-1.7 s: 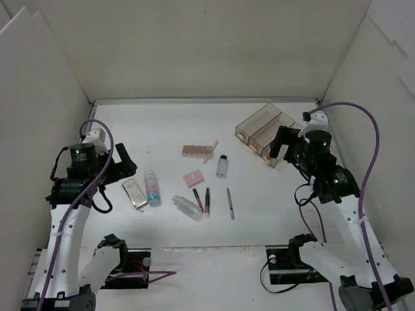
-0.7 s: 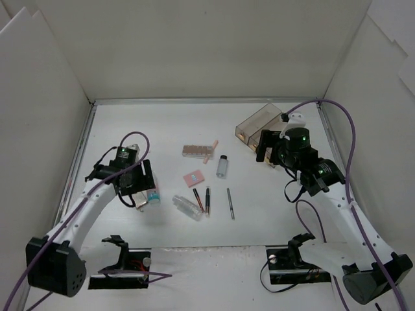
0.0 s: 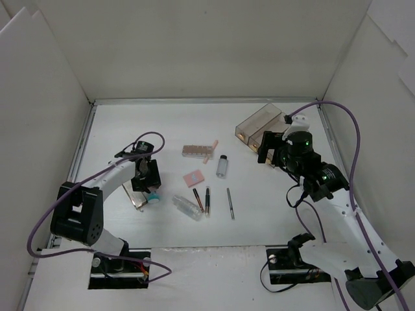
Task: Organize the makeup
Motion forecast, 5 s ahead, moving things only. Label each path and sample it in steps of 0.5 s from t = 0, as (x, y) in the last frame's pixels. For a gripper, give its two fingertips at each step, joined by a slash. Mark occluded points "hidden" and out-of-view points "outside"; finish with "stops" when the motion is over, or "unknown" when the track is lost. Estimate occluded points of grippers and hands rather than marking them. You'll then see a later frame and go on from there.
white bottle with pink and teal label: (152, 187) (157, 172) (168, 156) (187, 143) (197, 148) (200, 150) (202, 149) (234, 125) hidden hidden hidden
robot's left gripper: (148, 189)/(158, 187) (155, 187)/(163, 186) (165, 149)/(173, 150) (187, 147)/(194, 152) (196, 153)/(203, 159) (198, 153)/(204, 159) (196, 152)/(205, 160) (166, 153)/(188, 161) (149, 179)/(172, 181) (149, 188)/(172, 187) (150, 191)/(172, 189)
robot's right gripper: (258, 150)/(281, 150) (258, 151)/(281, 151) (235, 146)/(255, 143) (208, 146)/(224, 140) (197, 141)/(212, 137) (194, 145)/(205, 143) (196, 145)/(203, 143) (227, 123)/(236, 121) (262, 94)/(271, 93) (268, 89)/(277, 89) (268, 97)/(275, 98)

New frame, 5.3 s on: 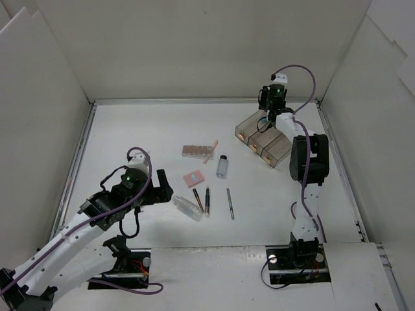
clear plastic bottle: (187, 207) (187, 207) (187, 207) (187, 207) (187, 207) (187, 207) (184, 204) (177, 191) (185, 171) (193, 153) (200, 154)
robot's left gripper: (150, 193)/(173, 191) (150, 199)/(172, 195) (150, 207)/(171, 200) (156, 214)/(177, 204) (186, 214)/(205, 202) (190, 218)/(204, 208) (190, 212)/(197, 207) (176, 193)/(183, 190) (176, 168)/(184, 170) (188, 159)/(196, 163) (197, 158)/(204, 163)
robot's right gripper: (265, 101)/(273, 102) (265, 102)/(272, 103) (263, 105)/(277, 107) (271, 97)/(292, 99) (275, 114)/(298, 115) (272, 117)/(295, 118) (264, 119)/(287, 119) (236, 135)/(255, 133) (218, 150)/(232, 146) (202, 150)/(212, 147) (193, 153)/(202, 150)

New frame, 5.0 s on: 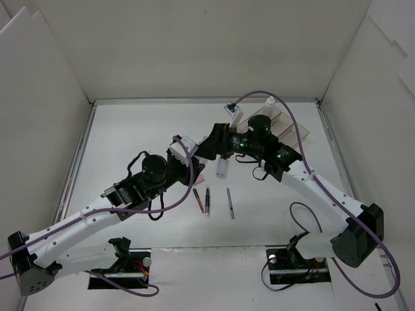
clear plastic bottle: (200, 154) (207, 155) hidden hidden hidden hidden hidden hidden (257, 121) stops
robot's left gripper: (197, 158)/(204, 164) (193, 157)/(208, 167) (168, 172)/(192, 176) (155, 189)/(178, 189) (153, 196)/(177, 194) (157, 197)/(180, 196) (159, 197)/(182, 196) (160, 196)/(183, 196) (197, 174)/(215, 178) (215, 175)/(229, 179) (215, 175)/(226, 177)
robot's right gripper: (193, 153)/(202, 150) (200, 154)/(205, 152) (236, 125)/(244, 123) (248, 112)/(255, 111) (251, 109)/(258, 108) (255, 110)/(262, 110) (252, 110)/(263, 110) (252, 114)/(267, 114) (260, 104)/(281, 105) (271, 137)/(292, 138) (275, 152)/(296, 154)

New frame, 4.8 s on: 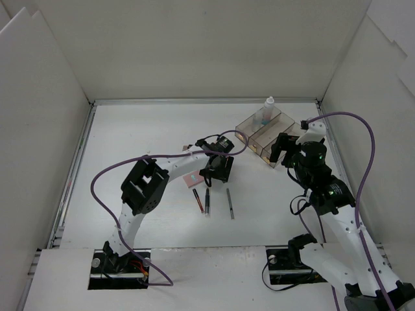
small clear bottle with black cap: hidden hidden hidden (221, 144) (224, 145) (227, 146) (236, 139) (246, 127) (247, 119) hidden hidden
robot's left gripper: (214, 178)/(225, 181) (219, 174)/(225, 175) (210, 175)/(215, 177) (213, 150)/(219, 153) (220, 156)/(225, 160) (220, 155)/(225, 160) (205, 152)/(224, 164) (173, 177)/(195, 180) (166, 185)/(189, 186) (164, 189)/(186, 189) (160, 194)/(182, 193)
robot's right gripper: (273, 145)/(294, 147) (275, 154)/(296, 157) (261, 155)/(280, 158) (239, 140)/(253, 143) (225, 134)/(236, 136) (225, 139)/(229, 139) (233, 133)/(238, 134) (245, 120)/(251, 119) (245, 110)/(251, 109) (244, 115)/(250, 115) (245, 118)/(250, 118)

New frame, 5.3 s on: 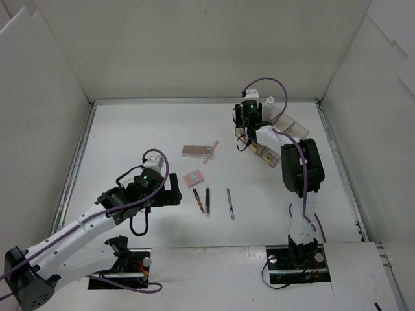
thin grey makeup pencil: (230, 203) (230, 203) (230, 203) (230, 203) (230, 203) (231, 194) (260, 142) (273, 128) (270, 129) (267, 131) (265, 132)
robot's left gripper: (159, 196)/(181, 196) (154, 196)/(177, 195) (154, 195)/(177, 194) (157, 194)/(179, 194) (153, 192)/(175, 192) (150, 191)/(172, 190) (147, 189)/(169, 186) (143, 191)/(165, 187) (143, 192)/(164, 188) (139, 190)/(162, 186) (132, 185)/(155, 183)
robot's right gripper: (242, 119)/(252, 118) (232, 115)/(248, 113) (235, 155)/(242, 154) (228, 194)/(235, 193) (226, 204)/(230, 204) (229, 199)/(229, 199) (261, 139)/(261, 139) (272, 127)/(273, 127) (270, 126)/(274, 131) (238, 140)/(244, 141) (208, 191)/(215, 190)

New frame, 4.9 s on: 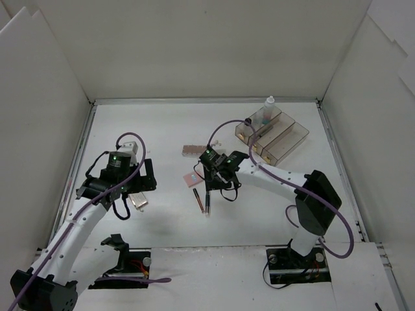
black makeup pen with gold ends: (207, 201) (209, 201) (213, 200) (239, 171) (266, 141) (270, 132) (270, 132) (270, 132) (270, 132) hidden hidden
red lip pencil with black cap: (198, 201) (198, 201) (198, 201) (198, 201) (198, 201) (198, 201) (198, 201) (198, 201) (201, 199) (260, 146) (266, 142)
robot's left gripper: (133, 185)/(156, 183) (133, 185)/(155, 183) (133, 186)/(156, 184) (133, 185)/(156, 184) (131, 184)/(154, 182) (131, 184)/(154, 182) (129, 183)/(152, 181) (125, 182)/(149, 180) stops
robot's right gripper: (210, 189)/(217, 188) (207, 198)/(213, 198) (212, 197)/(214, 197) (261, 138)/(263, 139) (274, 124)/(276, 125) (266, 127)/(272, 131) (212, 171)/(219, 169) (194, 200)/(199, 198) (201, 201)/(202, 201) (256, 147)/(258, 148) (270, 128)/(271, 129)

